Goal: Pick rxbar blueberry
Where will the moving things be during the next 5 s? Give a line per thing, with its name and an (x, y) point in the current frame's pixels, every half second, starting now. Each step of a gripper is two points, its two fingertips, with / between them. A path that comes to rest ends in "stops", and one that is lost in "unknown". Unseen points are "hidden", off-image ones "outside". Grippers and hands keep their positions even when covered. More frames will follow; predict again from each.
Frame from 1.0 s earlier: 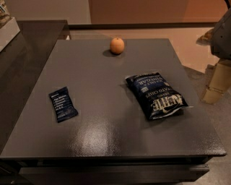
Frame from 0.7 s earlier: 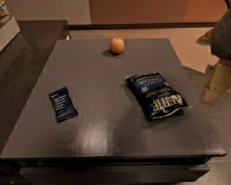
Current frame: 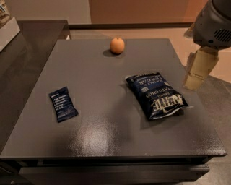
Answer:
robot gripper: (189, 89)/(185, 35) (163, 80)/(165, 33) (132, 81)/(140, 35) (109, 85)/(124, 41) (90, 88)/(115, 47) (83, 90)/(116, 50) (80, 90)/(116, 51) (69, 87)/(112, 52) (53, 82)/(102, 52) (37, 83)/(92, 57) (27, 89)/(85, 64)

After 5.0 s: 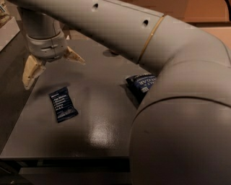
small dark blue RXBAR: (63, 105) (63, 105) (63, 105) (63, 105) (63, 105) (62, 105) (62, 106) (64, 105) (70, 99) (81, 92) (99, 86)
robot gripper: (27, 89)/(85, 64) (24, 95)/(82, 72) (23, 102)/(82, 79) (25, 109)/(81, 86) (30, 113)/(78, 93) (38, 111)/(74, 96) (45, 109)/(70, 99) (53, 106)/(69, 99) (60, 100)/(76, 92) (69, 88)/(84, 81) (81, 69)/(89, 67)

